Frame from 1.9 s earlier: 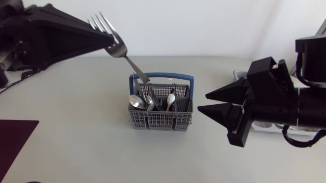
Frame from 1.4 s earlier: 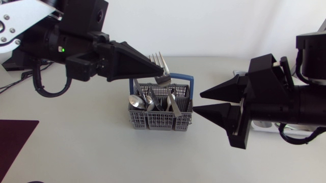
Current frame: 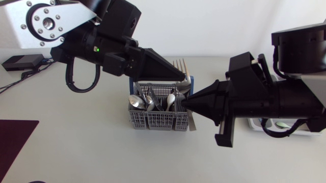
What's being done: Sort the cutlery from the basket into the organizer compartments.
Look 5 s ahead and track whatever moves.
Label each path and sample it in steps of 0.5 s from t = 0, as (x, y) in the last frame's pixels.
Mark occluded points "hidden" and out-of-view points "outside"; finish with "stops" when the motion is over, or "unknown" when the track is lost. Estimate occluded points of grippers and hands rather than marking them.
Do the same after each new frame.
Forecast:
metal fork: (186, 94) (212, 89) (244, 83) (266, 76) (277, 80) (282, 85) (281, 90) stops
robot's left gripper: (176, 78) (147, 39) (125, 62) (125, 83) (126, 85) (130, 87) (129, 88) (115, 88) (118, 99) (138, 108) (153, 96)
robot's right gripper: (187, 103) (204, 103) (247, 88) (265, 77) (278, 79) (280, 83) (275, 88) (277, 85) (267, 78) (254, 83) (251, 87)

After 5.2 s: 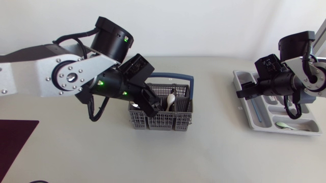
metal table knife: (157, 102) hidden hidden hidden hidden (162, 97) (162, 76) (165, 69) (174, 80) (177, 84) (182, 87)
gray cutlery basket with blue handle: (161, 104) (161, 104) (161, 104) (161, 104) (162, 107) (164, 110) stops
robot's left gripper: (154, 97) (161, 102) (166, 103) (168, 109) (167, 106) (162, 94) (157, 66) (160, 57) (169, 66) (174, 69) (159, 35)
robot's right gripper: (251, 88) (249, 90) (249, 91) (249, 95) (251, 95) (244, 90) (223, 102) (204, 104) (187, 108) (178, 115) (186, 113)

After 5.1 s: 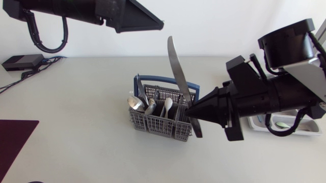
metal table knife: (183, 87) (238, 66) (290, 67) (304, 79) (300, 83) (293, 90) hidden hidden hidden hidden hidden
robot's left gripper: (151, 25) (114, 1) (128, 44) (130, 60) (133, 71) (135, 79) (139, 90) (132, 94) (118, 95) (127, 98) (133, 104)
robot's right gripper: (190, 111) (239, 88) (292, 81) (304, 91) (301, 94) (290, 97) (295, 92) (281, 81) (263, 77) (258, 78) (257, 81)

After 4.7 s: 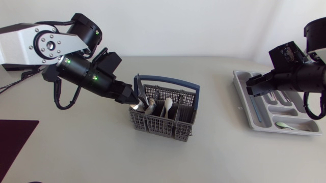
large metal spoon: (141, 108) (145, 108) (144, 101) (141, 91) (137, 83) (142, 84) (154, 88) (167, 99) (177, 108) (204, 97) (230, 85)
slender metal spoon: (148, 112) (148, 112) (149, 107) (147, 103) (146, 103) (147, 109) (146, 112) stops
robot's left gripper: (130, 101) (137, 105) (140, 99) (133, 83) (127, 77) (127, 72) (139, 84) (155, 102) (162, 109) (163, 105) (147, 50)
robot's right gripper: (257, 81) (257, 82) (257, 83) (256, 84) (255, 84) (234, 88) (206, 98) (190, 109) (182, 116) (180, 119) (205, 107)

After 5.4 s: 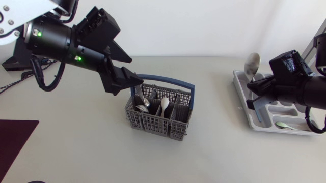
large metal spoon: (252, 76) (263, 77) (271, 78) (266, 83) (264, 88) (265, 90) hidden hidden hidden hidden hidden
slender metal spoon: (146, 112) (146, 112) (146, 112) (146, 112) (146, 112) (146, 112) (146, 112) (146, 112) (146, 112) (143, 108) (139, 103)
robot's left gripper: (133, 71) (119, 88) (121, 92) (117, 95) (117, 99) (116, 99) (123, 111) (134, 116) (139, 111) (142, 107) (132, 94)
robot's right gripper: (251, 86) (272, 75) (272, 77) (266, 81) (262, 86) (263, 82) (259, 77) (241, 88) (236, 94) (230, 94) (218, 94)

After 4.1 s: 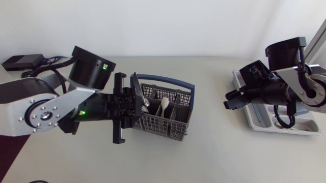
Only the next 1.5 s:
slender metal spoon: (146, 112) (142, 107) (138, 102) (128, 77)
robot's left gripper: (140, 110) (142, 106) (128, 91) (116, 69)
robot's right gripper: (235, 94) (226, 94) (215, 93) (201, 92)

